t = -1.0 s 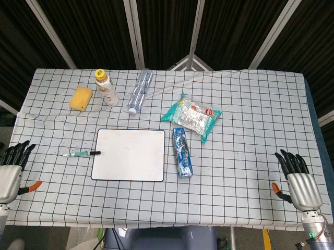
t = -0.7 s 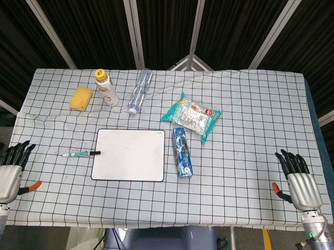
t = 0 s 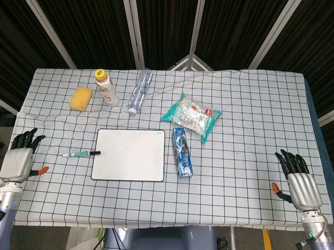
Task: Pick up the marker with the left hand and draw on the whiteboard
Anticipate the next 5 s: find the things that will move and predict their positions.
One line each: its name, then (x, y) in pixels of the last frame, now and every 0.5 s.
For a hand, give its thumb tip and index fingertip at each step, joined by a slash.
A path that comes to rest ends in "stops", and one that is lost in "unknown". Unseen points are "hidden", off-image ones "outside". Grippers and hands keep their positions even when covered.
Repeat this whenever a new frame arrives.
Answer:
green marker with black cap: (81, 154) (81, 154) (81, 154) (81, 154) (92, 148) (127, 149) (144, 154) (137, 149) (115, 129) (128, 138) (139, 152)
left robot hand: (49, 167)/(45, 136) (70, 160)/(69, 149) (78, 158)/(78, 150) (82, 155)/(82, 151) (93, 151)/(93, 146) (126, 152)/(126, 148) (142, 156)/(143, 152) (136, 152)/(137, 148) (114, 132)/(114, 128) (127, 141)/(128, 136) (139, 155)/(139, 151)

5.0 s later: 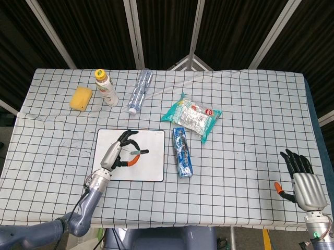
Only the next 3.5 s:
green marker with black cap: (139, 152) (138, 152) (127, 155) (118, 151) (106, 141) (91, 145) (93, 150) (94, 155)
left robot hand: (139, 155)/(139, 151) (138, 155)/(138, 150) (126, 158)/(126, 153) (118, 154)/(118, 149) (106, 144)/(106, 139) (90, 148)/(91, 143) (92, 157)/(91, 148) (81, 165)/(77, 140)

